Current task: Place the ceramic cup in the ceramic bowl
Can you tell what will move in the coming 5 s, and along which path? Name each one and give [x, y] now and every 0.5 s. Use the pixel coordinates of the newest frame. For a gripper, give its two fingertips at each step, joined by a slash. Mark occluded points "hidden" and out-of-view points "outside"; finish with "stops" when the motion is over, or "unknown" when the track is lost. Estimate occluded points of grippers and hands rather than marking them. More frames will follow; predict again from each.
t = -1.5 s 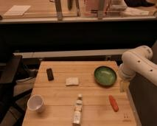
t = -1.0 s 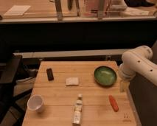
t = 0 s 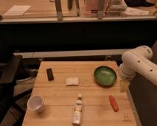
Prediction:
robot's right gripper: [121, 90]/[116, 73] [121, 90]/[116, 73] [121, 90]/[116, 73] [121, 90]/[116, 73] [121, 90]/[116, 73] [113, 90]/[108, 72] [107, 90]/[101, 72] [98, 90]/[91, 72] [88, 90]/[80, 73] [81, 91]/[72, 74] [76, 93]/[66, 76]

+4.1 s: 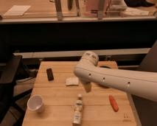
robot's right gripper: [87, 90]/[79, 73] [80, 92]/[70, 75] [74, 93]/[64, 77] [71, 94]/[60, 78] [66, 95]/[55, 80] [63, 95]/[51, 81] [61, 96]/[48, 83] [60, 97]/[46, 85] [58, 97]/[43, 86] [57, 97]/[41, 87] [56, 98]/[40, 89]

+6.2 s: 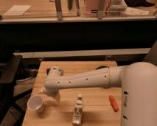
white cup: [36, 104] [36, 104] [36, 104] [36, 104] [36, 104] [36, 104] [36, 104] [36, 105] [36, 104] [36, 100] [39, 96]
robot's right gripper: [55, 101]/[38, 95] [55, 101]/[37, 95] [52, 101]/[32, 97] [50, 106]/[29, 106] [49, 107]/[29, 107] [49, 108]/[29, 108] [45, 110]/[32, 110] [40, 110]/[38, 110] [42, 106]/[39, 106] [43, 102]/[41, 101] [45, 99]/[43, 99]

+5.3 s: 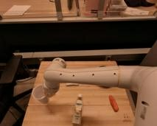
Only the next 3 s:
white cup: [40, 94] [42, 92] [44, 90] [46, 88] [48, 85] [52, 82] [54, 81]
robot's right gripper: [47, 98]/[45, 97] [48, 96]/[46, 95] [50, 93]/[48, 93] [52, 91]/[49, 90] [54, 88]/[52, 87] [58, 85]/[56, 84] [62, 83]/[60, 82]

